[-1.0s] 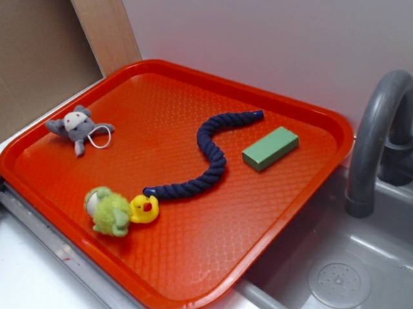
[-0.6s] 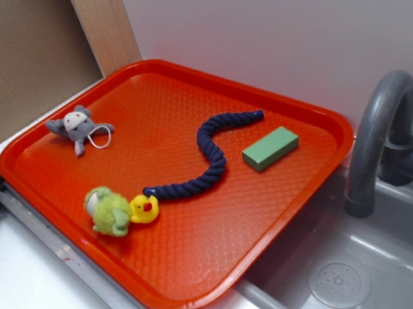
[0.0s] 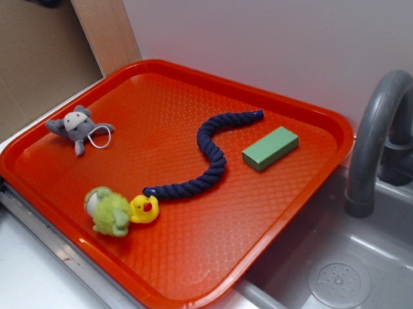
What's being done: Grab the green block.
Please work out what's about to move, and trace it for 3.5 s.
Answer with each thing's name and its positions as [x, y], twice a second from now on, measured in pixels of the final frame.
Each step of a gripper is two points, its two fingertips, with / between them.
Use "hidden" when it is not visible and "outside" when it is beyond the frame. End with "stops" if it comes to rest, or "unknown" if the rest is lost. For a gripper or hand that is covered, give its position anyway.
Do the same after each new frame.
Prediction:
green block: [270, 149] [270, 149] [270, 149] [270, 149] [264, 148] [250, 146] [174, 103] [94, 28]
dark blue rope: [213, 156] [213, 156] [213, 156] [213, 156] [213, 156] [212, 156] [180, 162] [180, 162]
yellow rubber duck: [145, 210] [145, 210] [145, 210] [145, 210] [145, 210] [145, 210] [135, 215] [134, 215]
green plush frog: [108, 212] [108, 212] [108, 212] [108, 212] [108, 212] [108, 212] [101, 220] [101, 220]
robot gripper: outside [189, 61]/[225, 77] [232, 104]/[270, 131] [243, 131]/[281, 161] [242, 147]/[274, 174] [232, 148]/[257, 172] [158, 105]/[178, 124] [80, 31]/[96, 46]

